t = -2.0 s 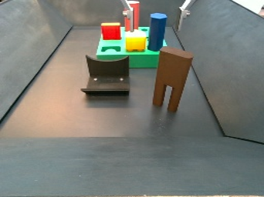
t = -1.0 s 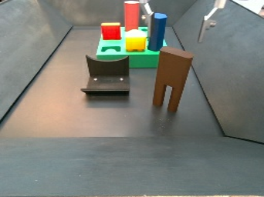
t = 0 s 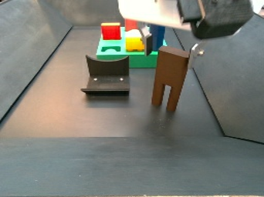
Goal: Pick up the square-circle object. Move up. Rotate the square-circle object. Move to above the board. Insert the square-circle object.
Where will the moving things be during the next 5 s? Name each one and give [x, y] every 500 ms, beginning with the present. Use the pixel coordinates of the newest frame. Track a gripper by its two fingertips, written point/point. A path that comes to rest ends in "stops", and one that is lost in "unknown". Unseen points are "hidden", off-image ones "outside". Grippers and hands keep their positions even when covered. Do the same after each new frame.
brown two-legged square-circle block: [170, 76] [170, 77] [171, 77] [172, 77] [171, 78] [173, 70] [174, 48] [172, 28] [170, 14] [169, 13] [168, 13]
gripper: [150, 56]/[187, 66] [152, 61]/[187, 72] [154, 63]/[189, 74] [166, 65]/[183, 70] [165, 65]/[182, 70] [165, 60]/[182, 65] [168, 36]/[187, 41] outside/[183, 3] outside outside outside/[176, 0]

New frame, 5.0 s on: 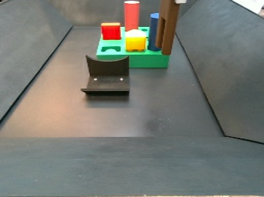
brown two-legged square-circle block: [168, 13] [167, 13] [167, 13] [168, 13] [169, 12] [169, 14] [169, 24] [167, 37] [165, 53] stops
gripper: outside/[176, 0] outside outside outside outside outside [181, 2]/[164, 2] [176, 30]/[161, 30] [173, 46]/[159, 46] [172, 46]/[158, 46] [181, 46]/[149, 47]

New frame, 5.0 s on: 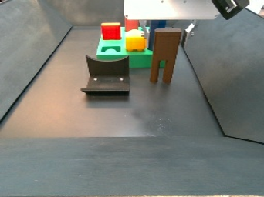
gripper: [181, 46]/[149, 47] [185, 26]/[151, 26] [187, 17]/[154, 19] [184, 16]/[157, 21] [179, 14]/[162, 23] [173, 13]/[168, 25] [168, 13]/[175, 25] [162, 13]/[181, 25] [157, 14]/[186, 24] [154, 15]/[189, 22] [153, 17]/[189, 20]

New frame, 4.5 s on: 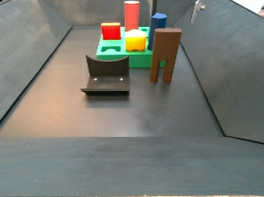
brown two-legged square-circle block: [165, 53] [165, 53] [165, 53] [165, 54] [171, 43] [181, 26] [184, 11] [178, 0] [169, 0] hidden hidden
gripper: [154, 15]/[189, 22] [153, 17]/[189, 20] [154, 22]/[189, 23] [151, 44]/[184, 44] [161, 46]/[176, 46] [173, 21]/[190, 23] outside outside outside outside outside

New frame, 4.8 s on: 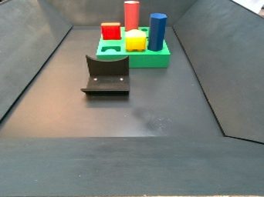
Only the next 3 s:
brown two-legged square-circle block: hidden hidden hidden [151, 7] [150, 10] [149, 14] [150, 14]
gripper: outside outside outside outside [145, 4]/[155, 3] [144, 8]/[154, 8] [145, 8]/[155, 8]

